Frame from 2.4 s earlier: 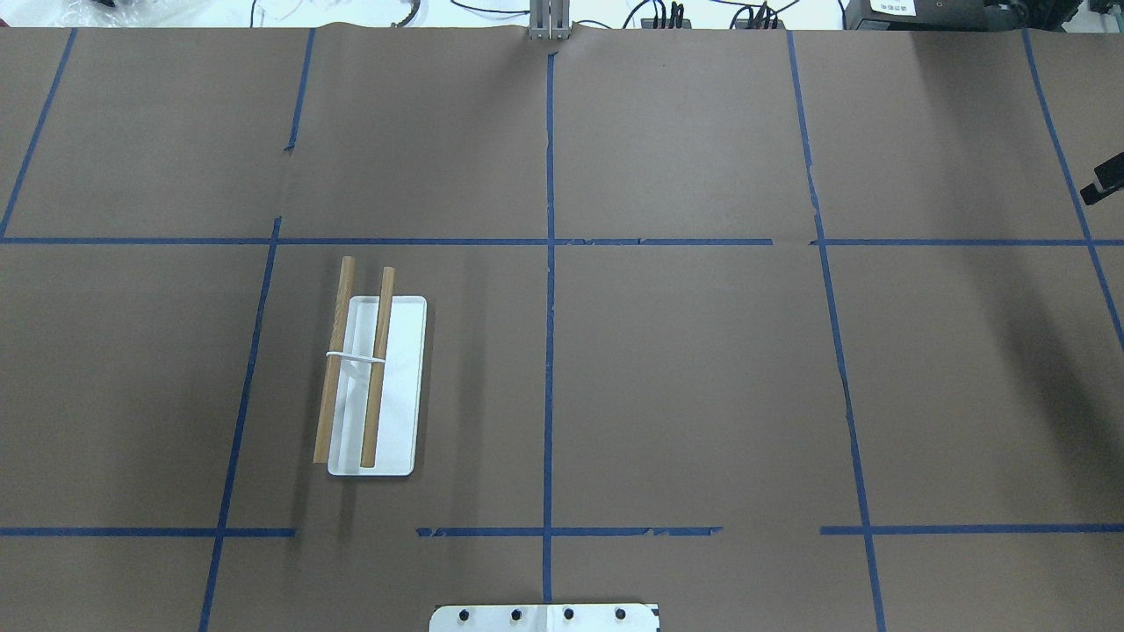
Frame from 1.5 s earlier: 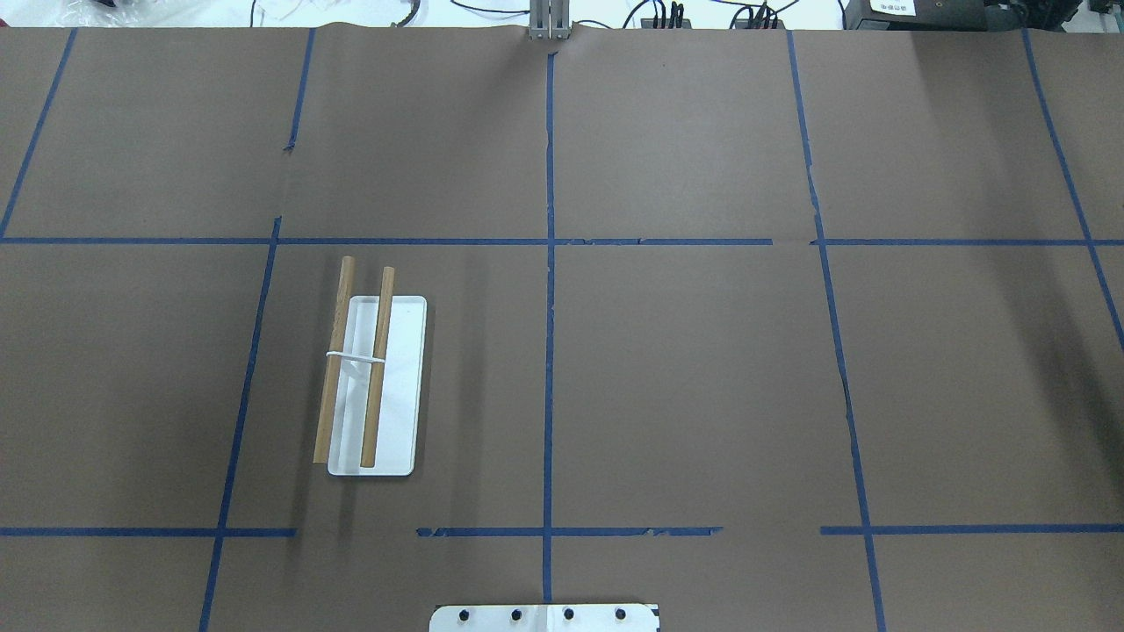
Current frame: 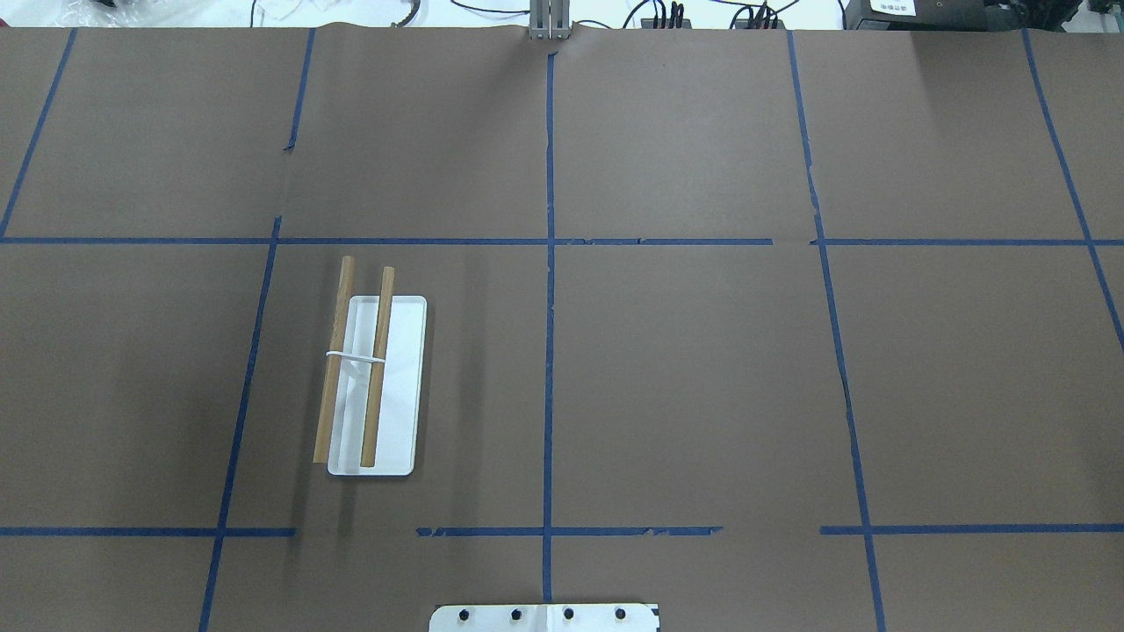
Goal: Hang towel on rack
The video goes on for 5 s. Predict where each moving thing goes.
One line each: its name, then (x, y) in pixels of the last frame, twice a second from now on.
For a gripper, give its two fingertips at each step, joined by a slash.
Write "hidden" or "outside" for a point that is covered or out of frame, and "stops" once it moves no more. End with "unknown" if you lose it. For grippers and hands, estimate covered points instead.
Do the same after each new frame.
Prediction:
purple towel: hidden hidden hidden (1119, 260) (901, 220) (760, 213) (631, 263) (535, 299) (518, 306) stops
robot's left gripper: outside outside outside outside (63, 136)/(119, 122) (260, 165)/(318, 128) (356, 182)/(415, 132) (427, 198)/(487, 148) (461, 223)/(522, 174) (475, 238)/(532, 194) (497, 245)/(533, 219)
robot's right gripper: outside outside outside outside (900, 149)/(902, 149) (708, 173)/(710, 173) (571, 222)/(573, 222) (528, 252)/(530, 251) (510, 264)/(512, 263) stops

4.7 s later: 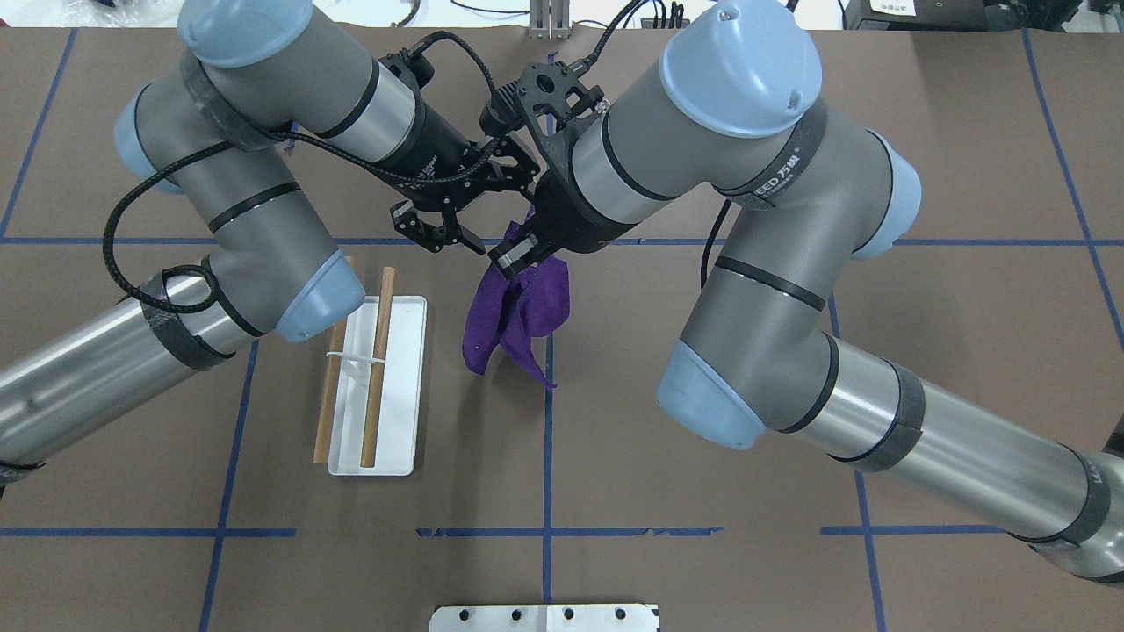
purple towel: (515, 307) (516, 306) (516, 305) (505, 324) (422, 332) (356, 321) (340, 317) (342, 318) (363, 325) (376, 330) (376, 330)
robot's left gripper: (483, 245)/(538, 205) (508, 239)/(518, 232) (504, 242)/(505, 241) (462, 261)/(463, 260) (329, 270)/(330, 269) (223, 278)/(224, 278) (201, 288)/(202, 288) (191, 292)/(193, 292) (114, 298)/(157, 293) outside/(24, 257) outside
robot's right gripper: (508, 265)/(510, 264) (507, 266)/(509, 264) (516, 259)/(520, 256) (618, 273)/(667, 241) (722, 253)/(782, 226) (760, 249)/(823, 230) (769, 248)/(832, 230) (788, 246)/(852, 230) (868, 239)/(933, 229) (1058, 237)/(1122, 227) outside

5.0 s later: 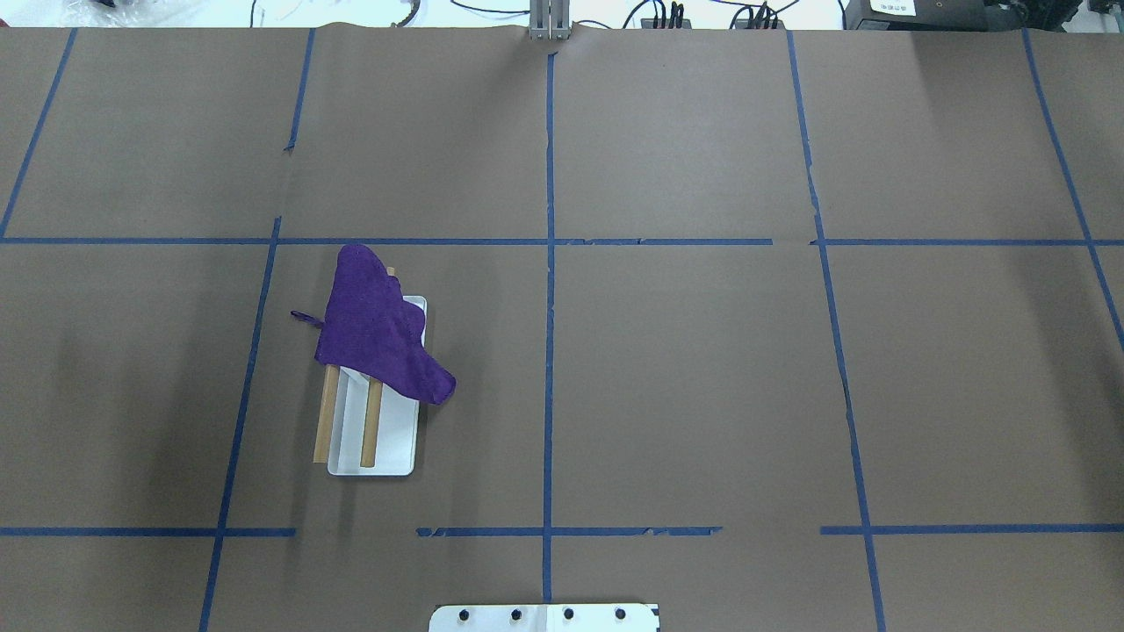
robot's right gripper: outside outside outside outside outside outside outside outside (1106, 203)/outside stops

